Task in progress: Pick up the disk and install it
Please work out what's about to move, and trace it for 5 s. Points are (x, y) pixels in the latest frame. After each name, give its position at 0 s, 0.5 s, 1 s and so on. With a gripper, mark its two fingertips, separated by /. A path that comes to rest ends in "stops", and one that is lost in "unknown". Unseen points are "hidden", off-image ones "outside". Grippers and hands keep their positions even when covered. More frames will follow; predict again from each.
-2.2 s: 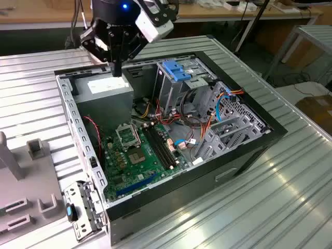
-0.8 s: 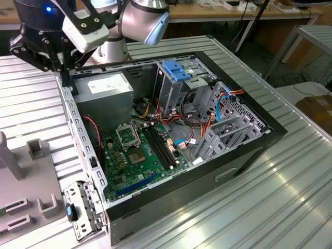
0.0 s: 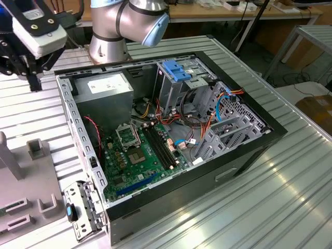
gripper: (37, 90)/(36, 90) (9, 95)/(9, 96) outside outside outside outside outside outside outside stops

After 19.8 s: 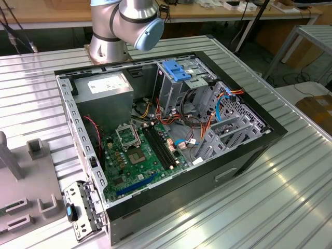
hard disk in blue caddy: hidden hidden hidden hidden hidden hidden hidden hidden (9, 35) (31, 34) (53, 33)
gripper: outside outside outside outside outside outside outside outside outside outside (29, 4)/(32, 13)

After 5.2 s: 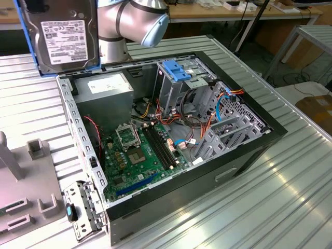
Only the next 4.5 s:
hard disk in blue caddy: (61, 32) (81, 31) (100, 31) (116, 30) (129, 30) (133, 29) (134, 29) (135, 29) (136, 29) (139, 32)
gripper: (36, 5)/(40, 13) (60, 5)/(64, 13) (81, 6)/(85, 14) (107, 7)/(112, 14) (114, 7)/(120, 14) (115, 7)/(121, 14) (117, 6)/(123, 14) (118, 6)/(124, 14) (119, 6)/(125, 14) (122, 11)/(129, 18)

